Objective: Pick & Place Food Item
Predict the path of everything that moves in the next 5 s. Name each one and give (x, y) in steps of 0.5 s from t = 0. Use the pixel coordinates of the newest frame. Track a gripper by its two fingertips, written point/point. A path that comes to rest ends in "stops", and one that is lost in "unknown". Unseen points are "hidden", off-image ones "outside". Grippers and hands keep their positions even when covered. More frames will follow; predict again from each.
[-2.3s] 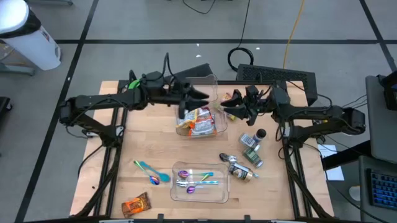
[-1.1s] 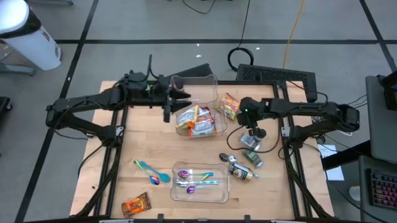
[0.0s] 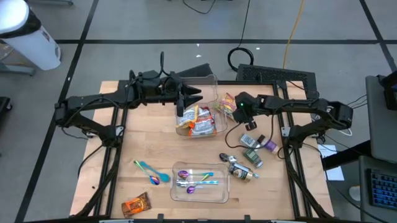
yellow and pink snack bag: (228, 106) (228, 106) (228, 105) (231, 105) (234, 105) (238, 105) (223, 109) (209, 113) (203, 119) stops
robot's left gripper: (201, 91)/(203, 97) (201, 91)/(203, 97) (201, 92)/(203, 97) (201, 92)/(203, 98) (201, 93)/(202, 98) (200, 89)/(202, 94) (201, 89)/(202, 95) (200, 96)/(201, 103) (199, 102)/(199, 108) stops
robot's right gripper: (238, 117)/(236, 111) (237, 117)/(235, 111) (236, 117)/(235, 111) (233, 112)/(233, 111) (238, 107)/(238, 107) (245, 100)/(245, 100) (236, 94)/(236, 94) (216, 104)/(216, 104) (208, 115)/(208, 115) (212, 114)/(212, 114) (215, 110)/(215, 110)

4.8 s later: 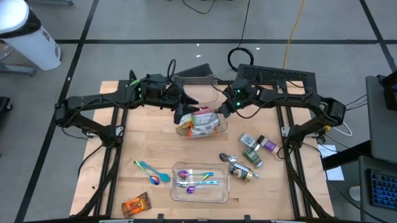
yellow and pink snack bag: (204, 119) (205, 118) (208, 120) (214, 120) (217, 120) stops
robot's left gripper: (199, 103)/(200, 109) (198, 102)/(200, 108) (202, 105)/(204, 111) (210, 115)/(212, 120) (214, 109)/(216, 114) (219, 110)/(220, 114) (184, 113)/(181, 120) (149, 127)/(146, 134) (155, 138)/(156, 145) (152, 145)/(154, 153) (152, 149)/(151, 158)
robot's right gripper: (215, 111)/(215, 111) (215, 110)/(217, 108) (217, 98)/(219, 95) (215, 97)/(216, 95) (215, 95)/(217, 93) (214, 92)/(215, 91) (229, 95)/(223, 92) (234, 131)/(227, 127) (224, 144)/(221, 139) (224, 153)/(222, 147) (224, 148)/(223, 142)

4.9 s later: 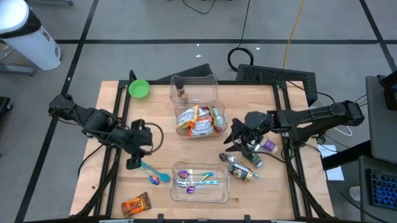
teal plastic spoon: (156, 172) (156, 172) (156, 172) (156, 172) (156, 172) (157, 172) (157, 172) (158, 169) (156, 160) (156, 138) (169, 105)
robot's left gripper: (152, 146)/(151, 155) (146, 161)/(144, 169) (144, 161)/(143, 169) (151, 165)/(150, 173) (152, 164)/(151, 171) (153, 165)/(152, 172) (153, 165)/(152, 173) (153, 166)/(153, 170) (149, 165)/(149, 166) (148, 146)/(148, 147) (165, 104)/(166, 105)
robot's right gripper: (225, 150)/(224, 144) (228, 148)/(227, 141) (228, 148)/(227, 141) (228, 148)/(227, 141) (228, 148)/(227, 141) (228, 148)/(227, 141) (228, 148)/(227, 141) (228, 148)/(227, 141) (228, 148)/(227, 141) (227, 147)/(226, 141) (213, 128)/(213, 121)

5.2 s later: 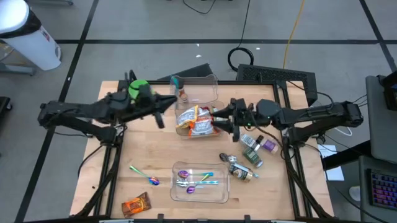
teal plastic spoon: (176, 92) (202, 92) (206, 89) (211, 87) (215, 85) (215, 87) (215, 90) (216, 89) (226, 92) (221, 122) (216, 153)
robot's left gripper: (178, 97)/(178, 97) (204, 100)/(204, 100) (201, 89)/(202, 89) (204, 89)/(205, 89) (217, 92)/(217, 93) (216, 94)/(217, 94) (216, 92)/(216, 93) (213, 87)/(214, 92) (177, 90)/(177, 96) (160, 110)/(157, 117) (184, 138)/(181, 146)
robot's right gripper: (211, 122)/(211, 115) (206, 111)/(208, 103) (206, 104)/(211, 97) (207, 102)/(212, 95) (208, 102)/(212, 96) (209, 101)/(211, 97) (211, 97)/(211, 97) (212, 98)/(212, 98) (221, 104)/(221, 104) (207, 138)/(207, 137) (206, 177)/(206, 177)

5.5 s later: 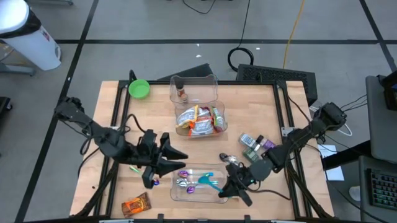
teal plastic spoon: (210, 183) (196, 176) (195, 174) (197, 175) (198, 173) (199, 169) (199, 170) (201, 172) (205, 175) stops
robot's left gripper: (188, 158)/(186, 166) (181, 152)/(179, 161) (163, 139)/(161, 148) (165, 141)/(163, 149) (165, 139)/(164, 147) (165, 139)/(164, 148) (165, 139)/(164, 148) (165, 139)/(164, 148) (163, 141)/(162, 149) (164, 142)/(162, 151) (161, 149)/(159, 157)
robot's right gripper: (218, 196)/(218, 195) (206, 182)/(206, 182) (199, 182)/(199, 182) (210, 181)/(210, 181) (209, 177)/(209, 177) (211, 171)/(211, 171) (211, 172)/(211, 172) (209, 174)/(210, 172) (203, 173)/(203, 169) (191, 172)/(191, 167) (184, 168)/(183, 164)

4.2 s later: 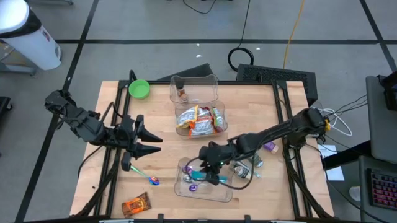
iridescent metal spoon: (146, 176) (146, 176) (146, 176) (146, 176) (146, 176) (146, 176) (149, 172) (157, 164) (164, 155) (188, 106) (211, 110)
robot's left gripper: (163, 142)/(161, 150) (165, 140)/(163, 148) (152, 153)/(152, 160) (140, 173)/(138, 180) (141, 177)/(139, 184) (145, 175)/(144, 182) (147, 174)/(145, 180) (143, 175)/(143, 176) (158, 155)/(158, 155) (192, 109)/(192, 110) (217, 113)/(217, 113)
robot's right gripper: (200, 172)/(201, 167) (183, 171)/(183, 167) (191, 167)/(190, 162) (208, 155)/(207, 150) (218, 147)/(217, 143) (228, 133)/(228, 129) (232, 132)/(231, 128) (231, 118)/(231, 115) (233, 110)/(233, 106) (227, 119)/(225, 115) (221, 126)/(219, 117)

